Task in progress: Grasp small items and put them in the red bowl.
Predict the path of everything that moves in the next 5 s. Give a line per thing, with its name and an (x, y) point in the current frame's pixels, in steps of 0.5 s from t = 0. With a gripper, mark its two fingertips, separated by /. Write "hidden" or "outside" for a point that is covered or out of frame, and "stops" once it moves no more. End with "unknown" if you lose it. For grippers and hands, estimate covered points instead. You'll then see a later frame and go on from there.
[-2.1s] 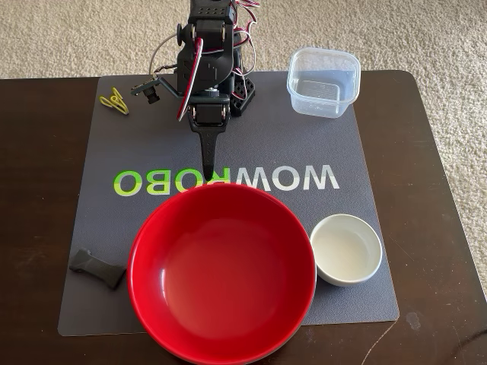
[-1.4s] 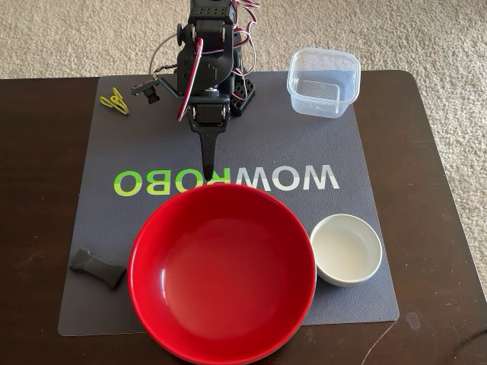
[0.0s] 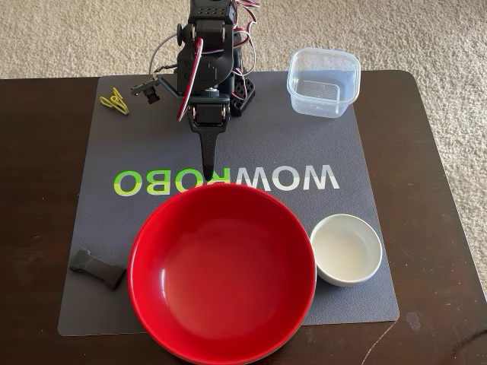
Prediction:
clear plastic container: (323, 82) (323, 82) (323, 82) (323, 82) (323, 82) (323, 82) (323, 82) (322, 83) (339, 109) (352, 123) (313, 163)
black robot gripper: (208, 179)/(208, 176) (208, 179)/(208, 176) (208, 180)/(208, 177) (208, 180)/(208, 177) (219, 176)/(215, 173) (298, 136)/(266, 140) (312, 87)/(291, 105) (304, 82)/(286, 105) (312, 119)/(305, 131) (315, 133)/(306, 134) (260, 141)/(252, 131)

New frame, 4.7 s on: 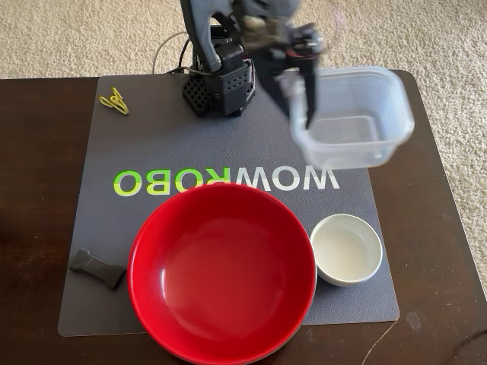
clear plastic container: (348, 116) (283, 204) (230, 274) stops
black bone-shaped clip: (97, 269) (97, 269) (97, 269) (97, 269) (97, 269) (94, 254) (161, 244) (215, 263) (221, 274) stops
small white bowl: (345, 249) (345, 249) (345, 249) (345, 249) (345, 249) (345, 249) (345, 249) (346, 249) (347, 249) (347, 247) (330, 244)
black robot gripper: (307, 128)/(295, 122) (218, 153)/(215, 139) (105, 180)/(118, 158) (46, 246)/(71, 217) (77, 280)/(91, 253) (82, 264)/(90, 246) (157, 253)/(158, 240) (268, 259)/(245, 239) (329, 250)/(299, 231) (344, 235)/(328, 224) (316, 232)/(308, 225)

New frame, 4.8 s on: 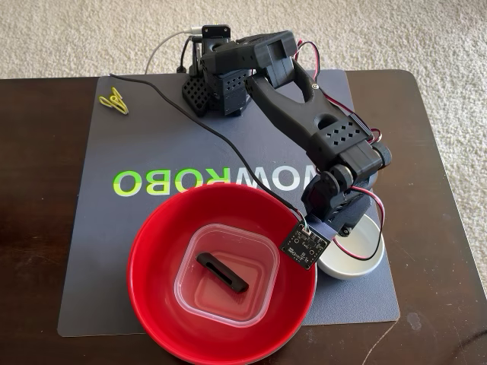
small white bowl: (348, 243) (302, 246) (256, 249) (234, 259) (231, 268) stops
yellow wire clip: (115, 102) (115, 102) (115, 102) (115, 102) (115, 102) (115, 102) (115, 102) (115, 102) (115, 102) (106, 107) (109, 134)
black robot gripper: (336, 233)/(328, 226) (286, 230)/(279, 223) (236, 228)/(230, 220) (229, 187)/(213, 176) (201, 133)/(187, 120) (98, 97)/(119, 84) (90, 118)/(111, 99) (118, 118)/(136, 99) (107, 109)/(126, 94) (94, 113)/(106, 102) (93, 141)/(99, 132)

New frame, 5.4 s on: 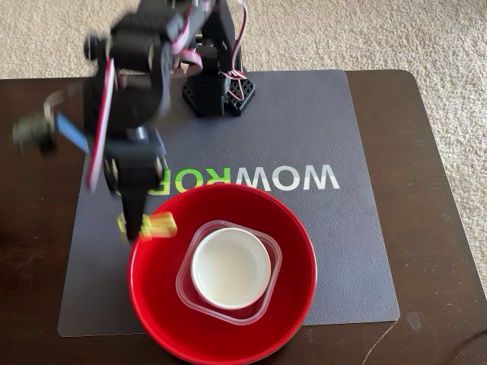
yellow wire clip: (148, 227) (234, 276) (231, 285) stops
black robot gripper: (132, 240)/(136, 227) (223, 310)/(215, 276) (173, 212)/(176, 198) (189, 183)/(190, 174) (202, 160)/(202, 157) (201, 165)/(201, 162) (200, 169)/(200, 166) stops

